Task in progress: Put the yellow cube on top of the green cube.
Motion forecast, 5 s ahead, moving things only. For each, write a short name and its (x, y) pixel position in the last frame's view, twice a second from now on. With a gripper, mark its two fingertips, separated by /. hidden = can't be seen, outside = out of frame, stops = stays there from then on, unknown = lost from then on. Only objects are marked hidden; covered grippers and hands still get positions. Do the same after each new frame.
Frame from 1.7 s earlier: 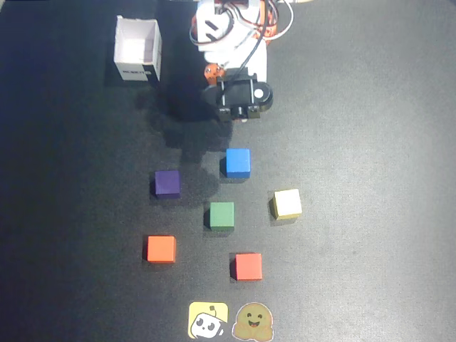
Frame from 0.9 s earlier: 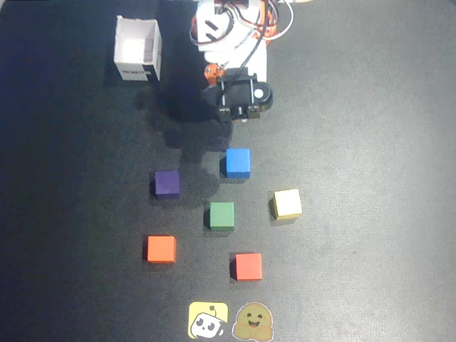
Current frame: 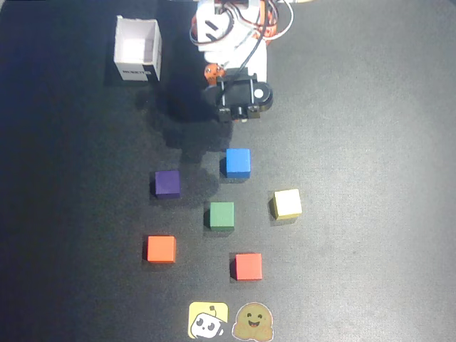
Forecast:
gripper: (233, 126)/(233, 126) (233, 126)/(233, 126) (233, 126)/(233, 126) (233, 126)/(233, 126) (233, 126)/(233, 126) (237, 131)/(237, 122) (258, 166)/(256, 153) (278, 203)/(275, 187) (298, 211)/(294, 189) (306, 211)/(303, 188) (307, 213)/(305, 192)

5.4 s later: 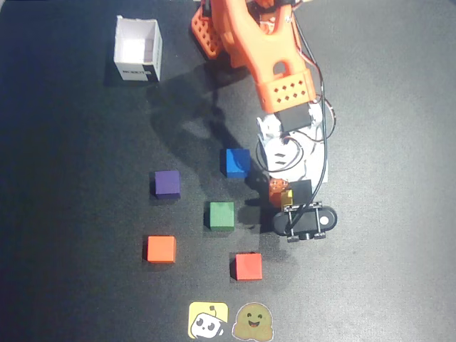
yellow cube: (294, 203) (275, 199) (244, 191) (220, 193) (221, 198) (221, 203) (221, 207) stops
gripper: (304, 213)/(303, 201) (284, 211)/(285, 198) (246, 207)/(250, 194) (225, 212)/(230, 199) (224, 226)/(230, 213) (227, 224)/(233, 211) (227, 221)/(232, 209) (227, 220)/(233, 205) (227, 221)/(236, 199) (229, 215)/(238, 195) (230, 181)/(230, 179)

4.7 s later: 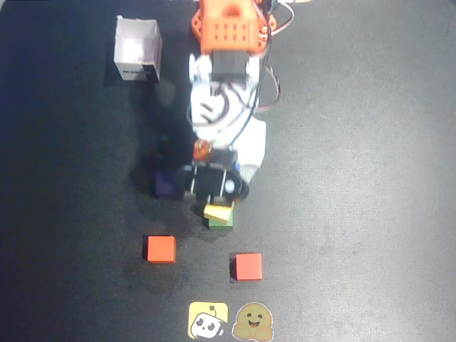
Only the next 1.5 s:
gripper: (229, 202)/(237, 184) (230, 169)/(230, 168) (237, 150)/(237, 149) (240, 127)/(240, 126)

